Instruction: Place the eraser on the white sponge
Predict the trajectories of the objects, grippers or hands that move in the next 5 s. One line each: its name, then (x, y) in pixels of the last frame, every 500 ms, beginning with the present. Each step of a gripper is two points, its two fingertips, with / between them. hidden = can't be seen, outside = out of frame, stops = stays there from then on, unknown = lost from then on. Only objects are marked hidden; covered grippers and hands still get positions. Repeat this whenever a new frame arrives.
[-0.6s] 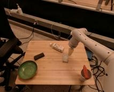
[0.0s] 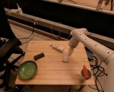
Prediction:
robot's right gripper: (69, 56)/(69, 46) (69, 56)/(69, 46) (69, 56)/(69, 46) (69, 56)/(69, 46) (69, 56)/(69, 46) (68, 54)/(68, 48) (67, 53)/(67, 48) (65, 53)/(65, 48) (64, 53)/(64, 48) (64, 52)/(64, 47) (63, 54)/(62, 45)

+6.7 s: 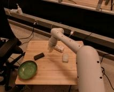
robot's right gripper: (50, 53)/(48, 48) (49, 53)/(48, 49) (47, 53)/(46, 48) (45, 55)/(43, 46) (43, 58)/(41, 50) (42, 56)/(41, 51) (42, 57)/(40, 51) (42, 58)/(38, 50) (43, 61)/(41, 52) (43, 59)/(41, 55) (43, 59)/(41, 55)

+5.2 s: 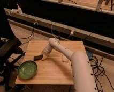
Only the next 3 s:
robot's right gripper: (43, 59)/(41, 55) (43, 59)/(42, 54) (43, 59)/(42, 54) (43, 57)/(42, 56) stops

